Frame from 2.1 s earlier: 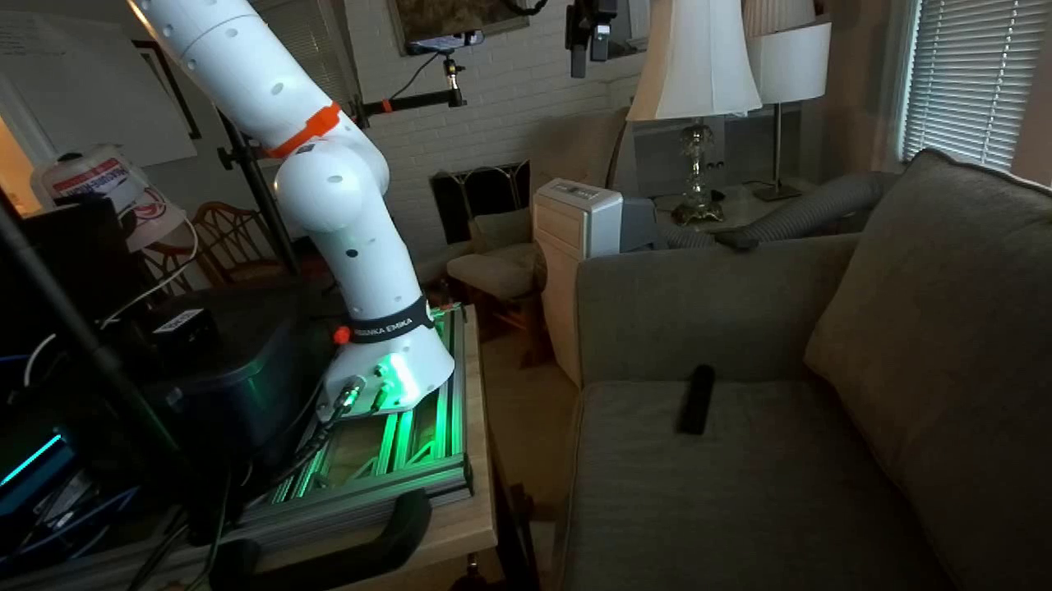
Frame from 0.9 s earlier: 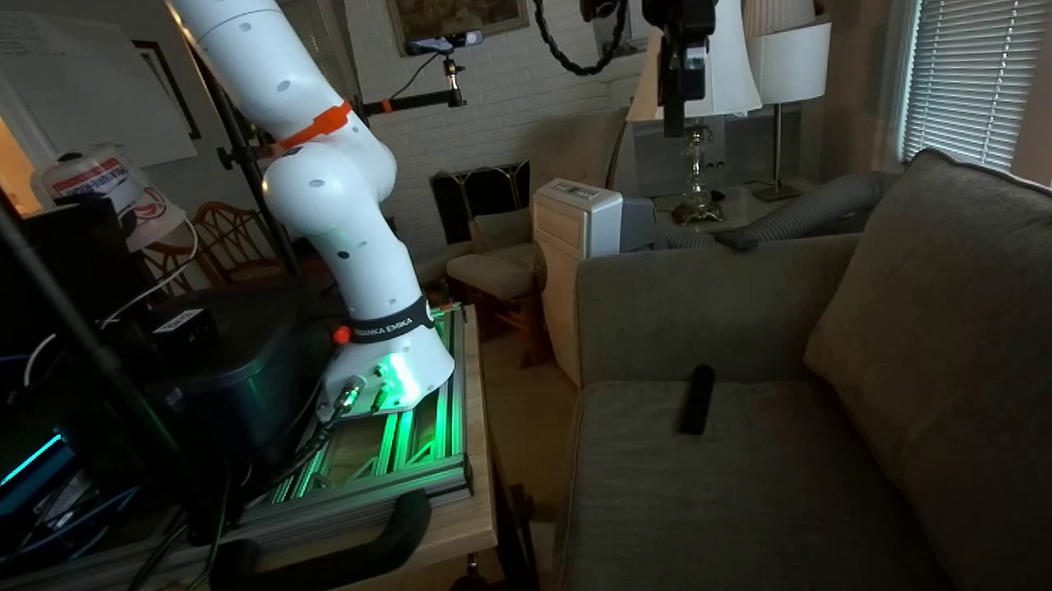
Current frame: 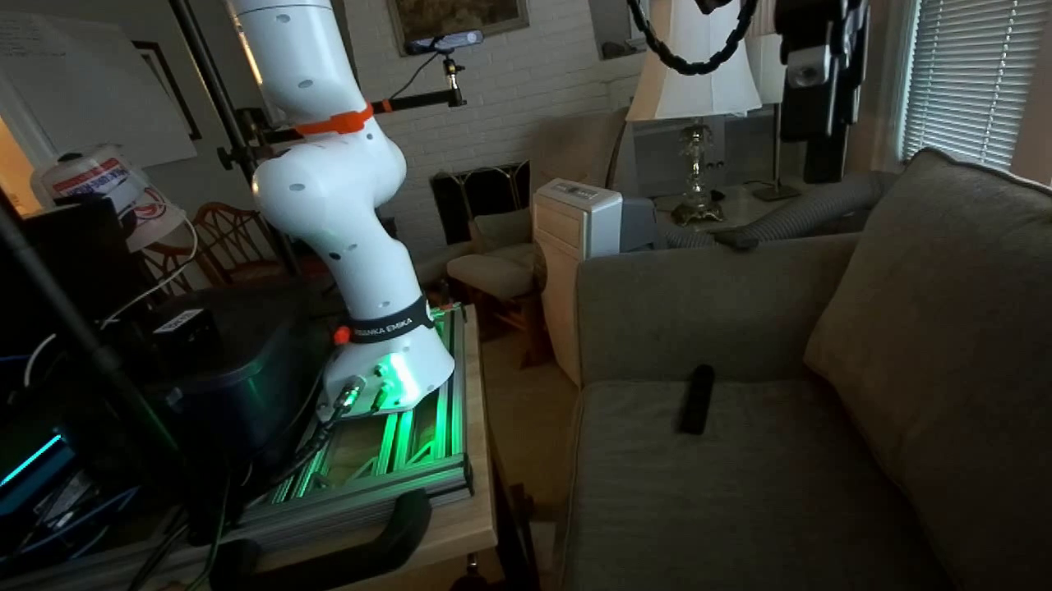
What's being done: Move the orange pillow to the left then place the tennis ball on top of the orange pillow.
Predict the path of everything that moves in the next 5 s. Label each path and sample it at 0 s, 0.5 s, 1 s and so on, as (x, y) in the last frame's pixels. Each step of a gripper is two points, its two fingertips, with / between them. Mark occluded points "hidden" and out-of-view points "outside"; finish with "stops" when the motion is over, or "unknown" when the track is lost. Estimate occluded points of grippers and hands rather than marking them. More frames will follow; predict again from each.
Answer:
gripper: (809, 136)/(824, 181) (832, 136)/(840, 182) (1042, 303)/(1018, 305) outside outside outside outside outside outside outside outside

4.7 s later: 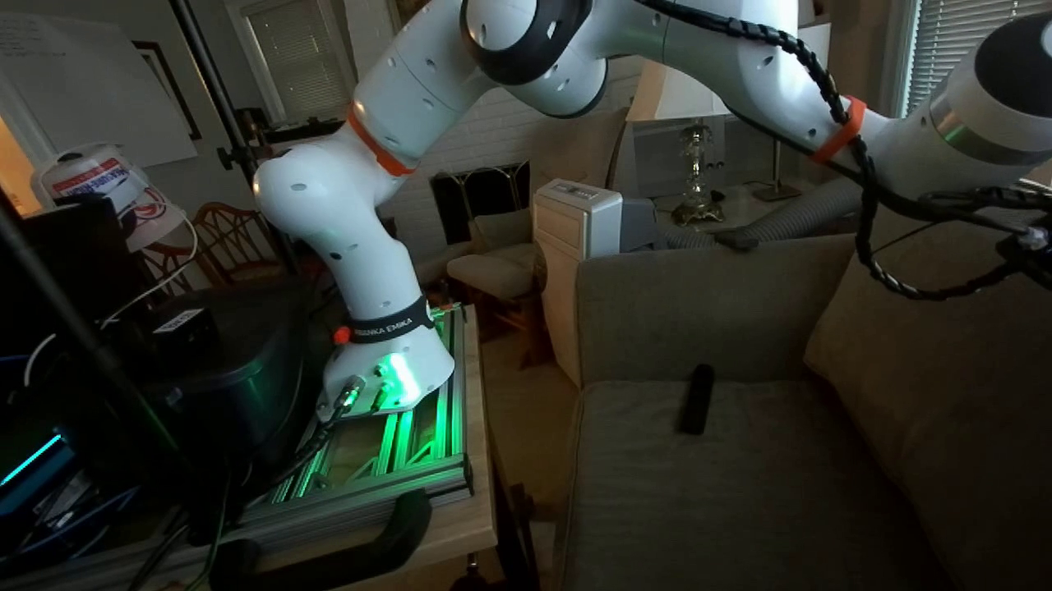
orange pillow: hidden hidden hidden hidden (992, 532) (929, 388) (888, 357) (847, 326) (771, 369) (738, 425) (706, 436)
gripper: outside outside outside outside outside (941, 35)/(932, 55) outside (785, 26)/(780, 40) (748, 156)/(743, 163) (715, 253)/(710, 255) (695, 288)/(690, 288)

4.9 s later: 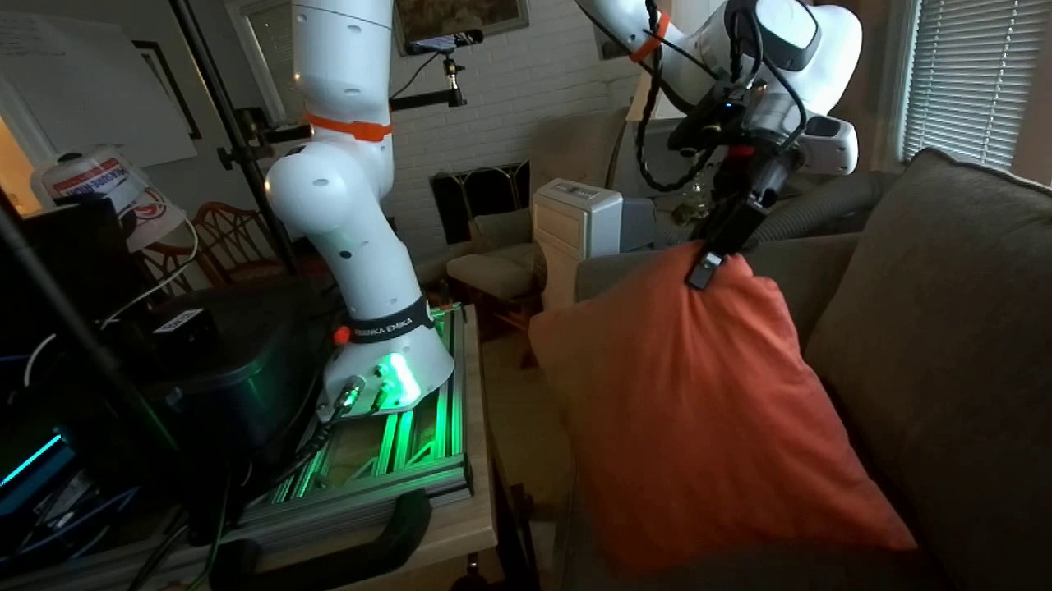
orange pillow: (703, 428) (714, 458) (737, 477) (760, 479) (766, 465) stops
gripper: (695, 287)/(691, 288) (700, 298)/(696, 299) (737, 342)/(734, 343) (796, 338)/(794, 339) (794, 331)/(792, 331) (779, 332)/(777, 332) (797, 309)/(780, 311) (868, 226)/(830, 234) (991, 177)/(936, 189) (1015, 177)/(971, 183) (1047, 177)/(1003, 180)

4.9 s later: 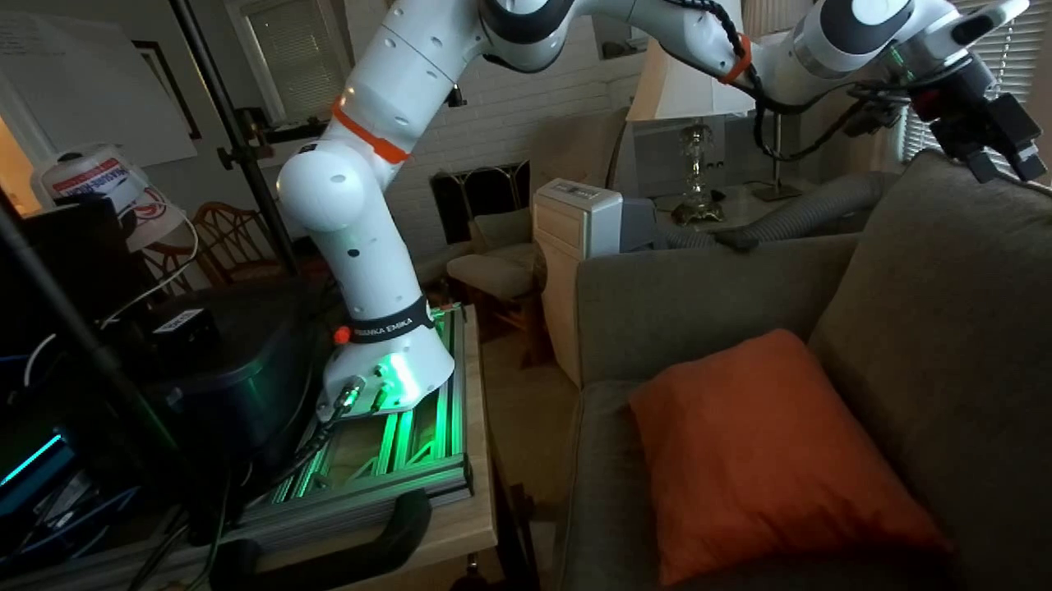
yellow tennis ball: hidden hidden hidden hidden hidden hidden hidden hidden (1019, 123) (927, 197) (886, 219)
gripper: (1039, 175)/(994, 179) outside outside outside outside outside outside outside outside/(1041, 101) (942, 204)/(929, 207) (894, 222)/(883, 226)

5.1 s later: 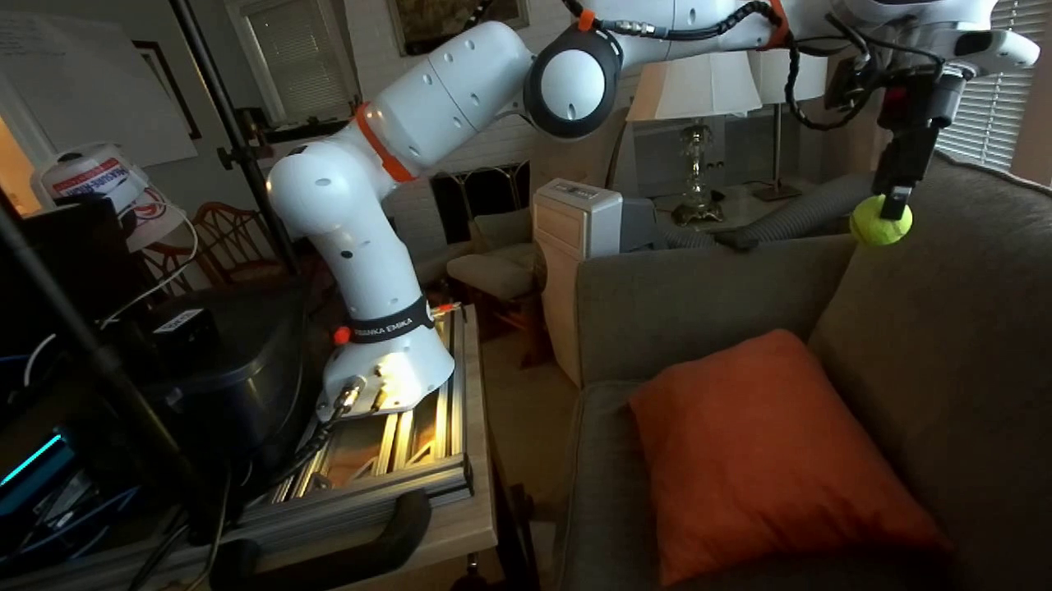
yellow tennis ball: (881, 220) (812, 209) (791, 211) (817, 228) (812, 222) (799, 212) (774, 188) (751, 184) (744, 198) (726, 202) (686, 212)
gripper: (893, 219)/(881, 223) (822, 209)/(809, 211) (806, 212)/(790, 214) (831, 230)/(813, 229) (832, 229)/(813, 229) (815, 216)/(794, 211) (788, 192)/(761, 182) (770, 188)/(742, 186) (758, 202)/(733, 205) (755, 203)/(729, 205) (697, 214)/(674, 215)

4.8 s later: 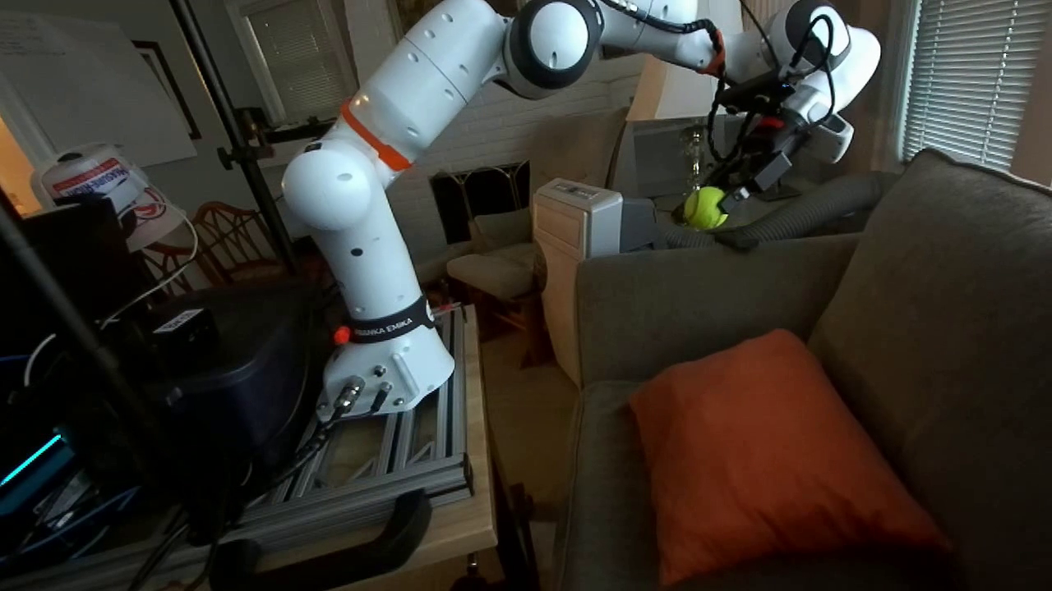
yellow tennis ball: (705, 209) (658, 217) (624, 249) (605, 272) (645, 314) (711, 364) (736, 379) (749, 368) (738, 378) (726, 390) (733, 401)
gripper: (722, 210)/(698, 211) (665, 220)/(644, 220) (638, 246)/(616, 246) (612, 276)/(594, 278) (650, 313)/(634, 314) (741, 378)/(725, 373) (748, 385)/(733, 382) (758, 371)/(746, 369) (748, 380)/(736, 376) (735, 393)/(723, 388) (746, 407)/(733, 402)

